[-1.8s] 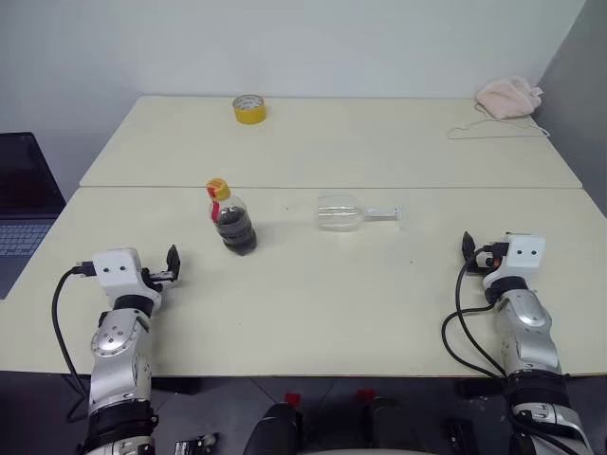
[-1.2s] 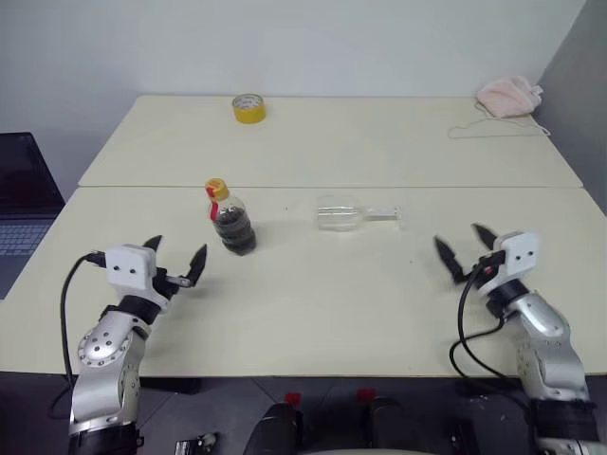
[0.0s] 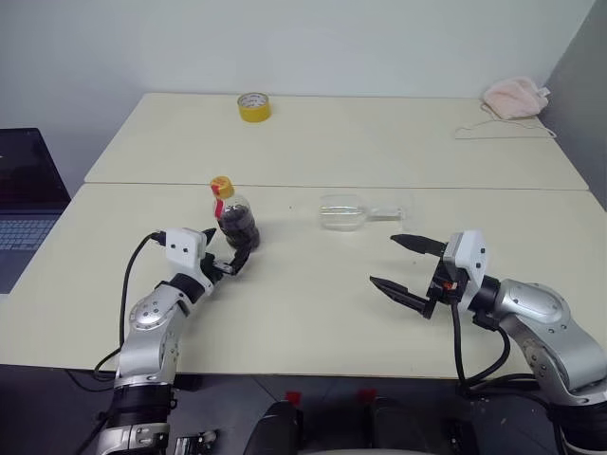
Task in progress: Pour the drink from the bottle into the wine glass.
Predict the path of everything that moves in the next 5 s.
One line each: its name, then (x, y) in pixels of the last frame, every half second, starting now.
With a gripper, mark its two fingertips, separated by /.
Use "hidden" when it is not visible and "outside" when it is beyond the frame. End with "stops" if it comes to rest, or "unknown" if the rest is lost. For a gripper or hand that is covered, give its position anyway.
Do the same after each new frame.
bottle of dark drink: (232, 220) (232, 220) (237, 219) (251, 210) (277, 208) (290, 211) (292, 213) (288, 214) (278, 212) (268, 210) (268, 210)
yellow bottle cap: (218, 188) (218, 188) (223, 189) (242, 181) (272, 178) (287, 181) (291, 181) (288, 182) (278, 181) (268, 180) (267, 180)
left gripper: (216, 227)/(252, 243) (225, 215)/(264, 230) (229, 211)/(267, 221) (240, 205)/(275, 213) (263, 203)/(296, 212) (276, 206)/(308, 217) (279, 208)/(310, 218) (275, 207)/(308, 217) (264, 207)/(296, 216) (253, 207)/(284, 214) (252, 206)/(283, 213)
right gripper: (370, 277)/(390, 237) (366, 271)/(387, 231) (362, 265)/(384, 224) (339, 231)/(364, 191) (290, 200)/(322, 167) (266, 189)/(300, 164) (271, 184)/(293, 167) (273, 187)/(288, 170) (265, 188)/(289, 164) (257, 189)/(290, 159) (250, 190)/(287, 164)

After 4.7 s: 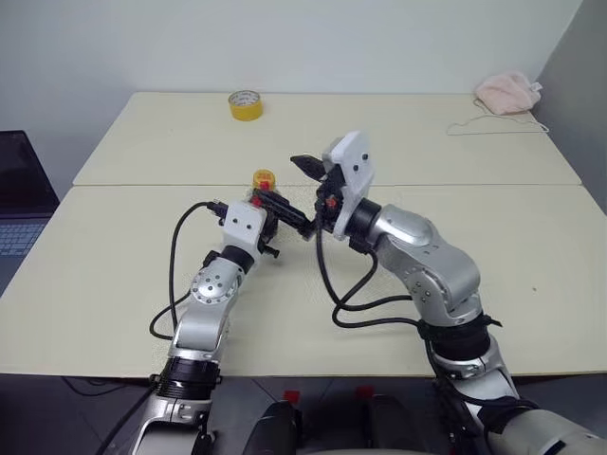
right gripper: (254, 190)/(290, 157) (247, 191)/(285, 169) (256, 181)/(275, 172) (257, 186)/(269, 171) (257, 190)/(264, 171) (286, 193)/(303, 154) (255, 194)/(288, 161) (253, 185)/(289, 156) (261, 184)/(297, 156) (297, 182)/(331, 155) (260, 190)/(295, 158)

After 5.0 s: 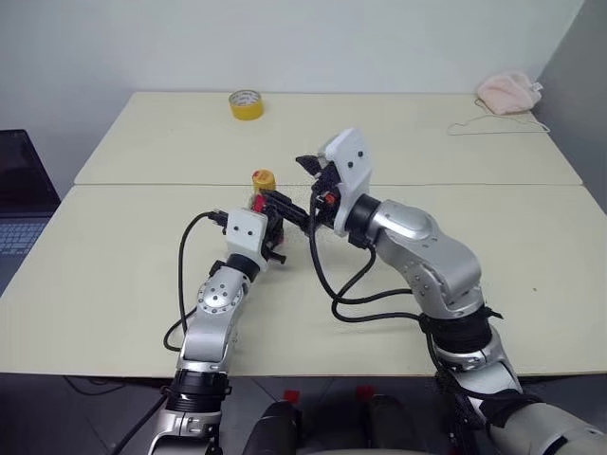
bottle of dark drink: (267, 209) (268, 209) (270, 209) (268, 209) (269, 208) (269, 208) (266, 207) (259, 207) (252, 206) (236, 204) (220, 203)
yellow bottle cap: (264, 179) (267, 178) (269, 179) (267, 177) (268, 176) (269, 176) (316, 188) (389, 209) (463, 231) (454, 201) (413, 169)
left gripper: (250, 205)/(283, 211) (252, 204)/(285, 210) (255, 204)/(287, 210) (253, 203)/(285, 209) (253, 202)/(285, 209) (253, 202)/(285, 209) (250, 201)/(282, 208) (242, 201)/(276, 206) (234, 200)/(269, 204) (220, 199)/(255, 202) (203, 199)/(239, 201)
right gripper: (260, 190)/(295, 158) (257, 186)/(292, 156) (266, 188)/(301, 159) (299, 188)/(332, 163) (278, 183)/(313, 157) (256, 178)/(293, 150) (266, 183)/(302, 155) (286, 192)/(320, 166) (305, 202)/(338, 176) (310, 220)/(339, 191) (309, 242)/(334, 207)

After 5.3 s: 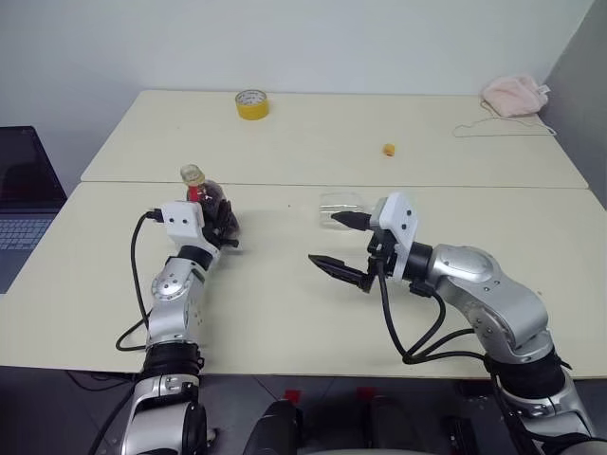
yellow bottle cap: (389, 150) (378, 152) (372, 155) (372, 155) (372, 155) (372, 155) (372, 155) (362, 155) stops
clear wine glass: (358, 212) (358, 212) (358, 212) (358, 212) (358, 212) (358, 212) (358, 212) (353, 211) (352, 207) (346, 191) (328, 202)
left gripper: (193, 199)/(230, 200) (193, 195)/(234, 196) (193, 196)/(241, 197) (182, 217)/(228, 220) (211, 227)/(251, 239) (261, 226)/(293, 250) (279, 229)/(305, 260) (276, 227)/(303, 255) (275, 226)/(304, 253) (269, 235)/(297, 264) (260, 249)/(285, 281)
right gripper: (308, 256)/(331, 216) (303, 256)/(325, 216) (302, 257)/(323, 218) (313, 263)/(333, 224) (345, 248)/(371, 211) (374, 232)/(396, 198) (379, 227)/(384, 195) (375, 222)/(378, 187) (372, 211)/(374, 194) (363, 202)/(368, 192) (326, 224)/(336, 219)

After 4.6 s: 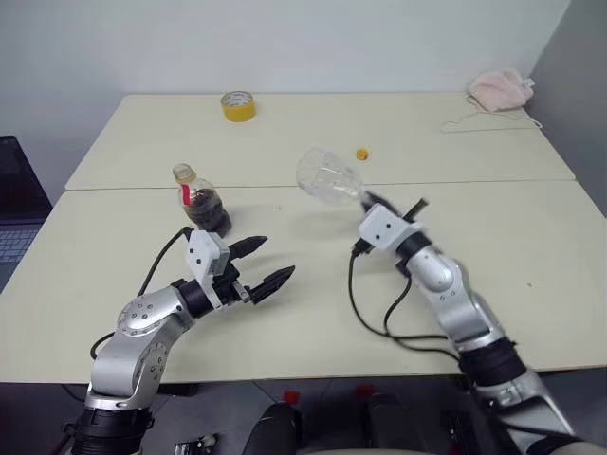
clear wine glass: (344, 188) (323, 206) (290, 227) (289, 238) (291, 239) (299, 239) (300, 239) (308, 240) stops
left gripper: (267, 238)/(295, 266) (258, 252)/(283, 284) (226, 249)/(252, 281) (208, 247)/(232, 284) (230, 228)/(258, 266) (232, 229)/(259, 267) (234, 221)/(263, 255) (213, 226)/(248, 253) (191, 232)/(230, 248) (189, 225)/(229, 234) (192, 209)/(236, 218)
right gripper: (361, 201)/(366, 191) (318, 229)/(328, 226) (287, 249)/(298, 244) (289, 258)/(300, 252) (289, 259)/(301, 253) (290, 264)/(308, 257) (290, 280)/(315, 248) (319, 288)/(339, 253) (347, 294)/(364, 253) (352, 292)/(369, 249) (345, 289)/(364, 245)

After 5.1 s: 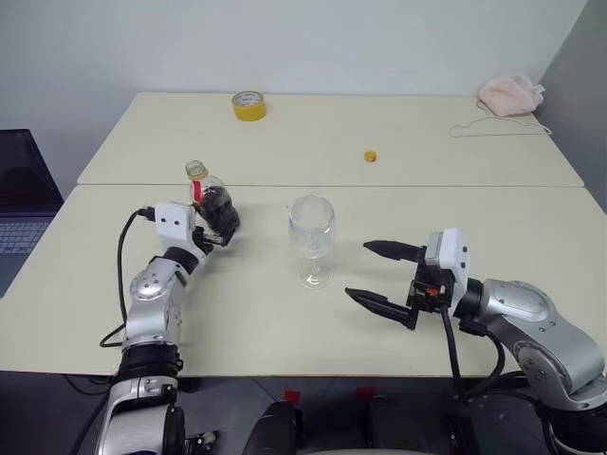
bottle of dark drink: (213, 200) (213, 200) (213, 200) (213, 200) (213, 200) (213, 200) (213, 200) (207, 194) (194, 185) (204, 161) (226, 160)
left gripper: (192, 206)/(237, 215) (194, 197)/(240, 206) (197, 195)/(244, 204) (197, 195)/(244, 205) (197, 195)/(243, 204) (198, 195)/(242, 202) (198, 194)/(240, 200) (192, 189)/(226, 193) (178, 181)/(211, 183) (188, 156)/(223, 163) (210, 153)/(240, 172)
right gripper: (344, 289)/(363, 245) (346, 285)/(363, 235) (346, 274)/(363, 222) (345, 270)/(363, 218) (344, 265)/(363, 212) (340, 256)/(359, 202) (336, 247)/(355, 193) (335, 242)/(355, 187) (334, 239)/(355, 183) (337, 248)/(358, 194) (332, 259)/(354, 211)

